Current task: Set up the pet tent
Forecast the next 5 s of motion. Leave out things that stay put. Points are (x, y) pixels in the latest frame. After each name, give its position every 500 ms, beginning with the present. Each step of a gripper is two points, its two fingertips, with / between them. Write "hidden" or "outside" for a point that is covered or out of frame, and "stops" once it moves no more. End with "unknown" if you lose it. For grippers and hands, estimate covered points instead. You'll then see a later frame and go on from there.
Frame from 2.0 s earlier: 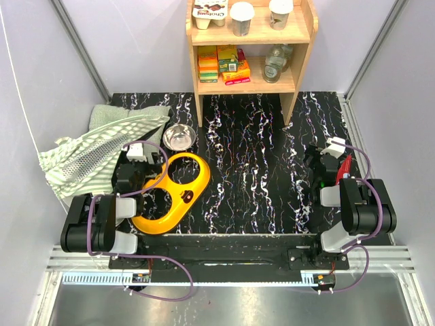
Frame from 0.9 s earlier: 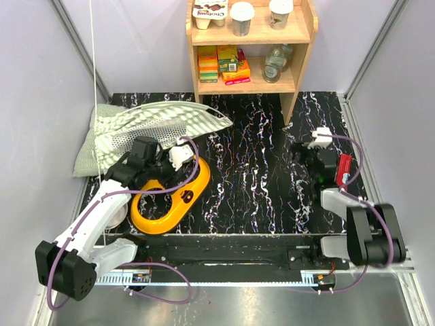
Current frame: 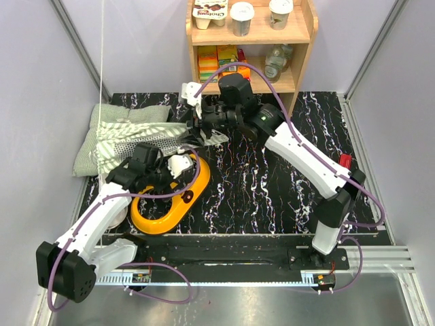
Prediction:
green striped pet tent: (150, 139) (152, 136) (147, 118) (185, 91) (249, 70) (265, 92) (255, 146) (258, 144) (254, 143) (250, 143) (256, 156)
thin white tent pole: (100, 109) (105, 99) (98, 82) (124, 76) (186, 38) (213, 58) (232, 95) (263, 80) (264, 83) (261, 90) (257, 113)
robot's left gripper: (168, 172)/(178, 192) (163, 181)/(174, 201) (162, 184)/(172, 206) (162, 186)/(172, 207) (159, 171)/(174, 189) (119, 127)/(141, 137) (121, 111)/(143, 124) (171, 162)/(183, 176) (175, 162)/(181, 168) (181, 162)/(181, 162) (193, 161)/(193, 161)
robot's right gripper: (177, 141)/(178, 123) (181, 125)/(181, 125) (213, 93)/(213, 93) (238, 92)/(238, 92) (308, 83)/(308, 83) (326, 103)/(326, 103) (294, 136)/(294, 136) (294, 144)/(294, 144) (293, 146)/(293, 146) (271, 147)/(298, 133) (243, 138)/(264, 129)

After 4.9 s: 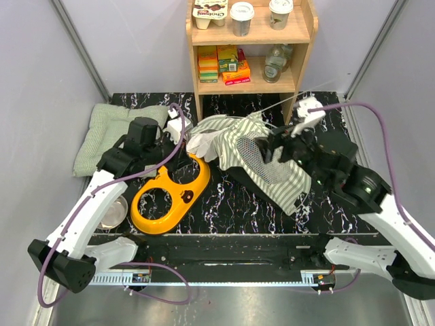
green striped pet tent: (256, 156) (258, 155) (265, 143) (271, 140) (276, 126) (271, 120) (264, 120) (265, 119) (264, 119) (266, 114) (267, 110)
thin white tent pole: (257, 113) (257, 113) (269, 94) (269, 99) (274, 90) (264, 86) (262, 83) (261, 83) (266, 83) (273, 72) (279, 62)
robot's left gripper: (192, 161)/(192, 161) (195, 160)/(195, 160) (195, 160)/(195, 160) (178, 140)/(192, 153) (202, 136)/(212, 147) (225, 141)/(234, 155) (227, 134)/(236, 147) (231, 134)/(231, 134) (224, 145)/(224, 145) (224, 153)/(224, 153) (224, 156)/(224, 156)
robot's right gripper: (254, 139)/(277, 129) (207, 144)/(221, 145) (199, 144)/(200, 145) (215, 142)/(215, 142) (220, 129)/(220, 129) (212, 128)/(212, 128) (208, 125)/(208, 125) (207, 124)/(207, 124) (221, 124)/(221, 124) (229, 123)/(229, 123) (235, 124)/(235, 124)

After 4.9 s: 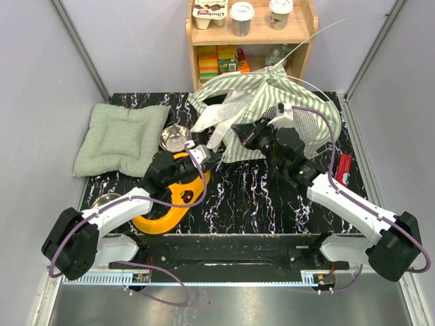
green striped pet tent: (267, 111) (267, 101) (267, 92) (266, 91) (266, 90) (266, 86) (266, 84) (265, 84) (265, 84) (267, 83) (268, 81)
thin white tent pole: (279, 62) (279, 58) (279, 48) (279, 44) (279, 43) (277, 40) (275, 39) (274, 39) (273, 39) (272, 36) (271, 33)
robot's left gripper: (224, 156)/(224, 156) (225, 156)/(225, 156) (211, 147)/(216, 155) (218, 144)/(226, 158) (231, 159)/(231, 159) (236, 155)/(236, 155) (237, 154)/(237, 154) (233, 145)/(238, 153) (228, 140)/(235, 153) (231, 141)/(240, 152) (242, 133)/(252, 143)
robot's right gripper: (235, 124)/(235, 124) (235, 124)/(235, 124) (241, 114)/(241, 114) (241, 114)/(241, 114) (242, 114)/(242, 114) (242, 119)/(247, 121) (236, 131)/(238, 132) (233, 134)/(233, 134) (233, 132)/(233, 132) (232, 125)/(232, 125) (231, 124)/(231, 124)

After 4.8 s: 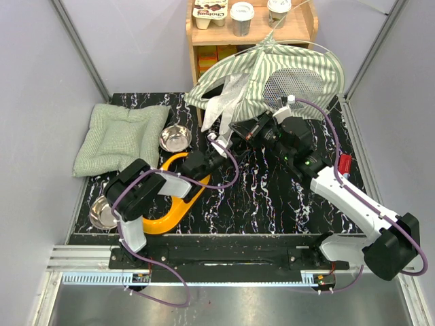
green striped pet tent: (268, 81) (268, 81) (269, 81) (269, 81) (267, 85) (266, 88) stops
robot's left gripper: (240, 138)/(249, 148) (243, 132)/(253, 142) (238, 130)/(247, 140) (248, 120)/(257, 132) (251, 120)/(255, 123) (246, 139)/(246, 139) (238, 144)/(238, 144) stops

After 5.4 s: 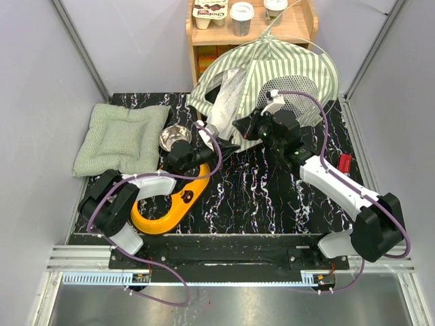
thin white tent pole: (268, 28) (270, 29) (270, 30) (270, 32) (270, 33) (269, 34) (269, 35) (269, 36) (269, 37) stops
robot's left gripper: (239, 145)/(239, 145) (239, 144)/(240, 146) (237, 144)/(237, 144) (236, 135)/(237, 137) (237, 142)/(239, 145) (239, 145)/(239, 145) (238, 136)/(238, 136) (235, 136)/(235, 136) (235, 136)/(235, 136) stops
robot's right gripper: (235, 122)/(235, 122) (237, 123)/(237, 123) (238, 124)/(238, 124) (240, 127)/(240, 127) (240, 127)/(240, 127) (240, 128)/(240, 128) (239, 128)/(239, 128) (238, 130)/(238, 130) (237, 123)/(245, 121) (252, 71)/(262, 73) (253, 77)/(255, 78)

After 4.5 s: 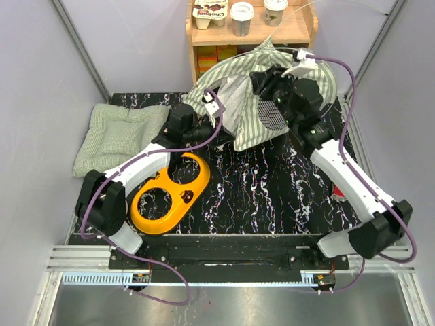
green striped pet tent: (260, 94) (259, 96) (258, 97) (255, 100) (253, 108) (249, 124) (248, 127) (246, 129) (234, 146) (221, 171) (220, 174)
thin white tent pole: (269, 37) (269, 40) (269, 42) (269, 44) (267, 52) (263, 63) (263, 63) (264, 64) (243, 69) (210, 71) (204, 72)
robot's left gripper: (235, 137)/(235, 137) (234, 139)/(234, 139) (235, 136)/(235, 136) (235, 135)/(235, 135) (236, 121)/(236, 121) (231, 121)/(232, 123) (214, 123)/(220, 131) (201, 128)/(209, 137) (184, 124)/(194, 134) (175, 107)/(188, 120) (163, 50)/(179, 75)
robot's right gripper: (252, 73)/(262, 75) (252, 77)/(257, 78) (252, 83)/(252, 83) (251, 88)/(251, 88) (249, 101)/(249, 101) (250, 104)/(253, 104) (255, 64)/(271, 65) (255, 81)/(256, 81) (248, 112)/(248, 112) (239, 144)/(239, 144) (238, 147)/(238, 147)

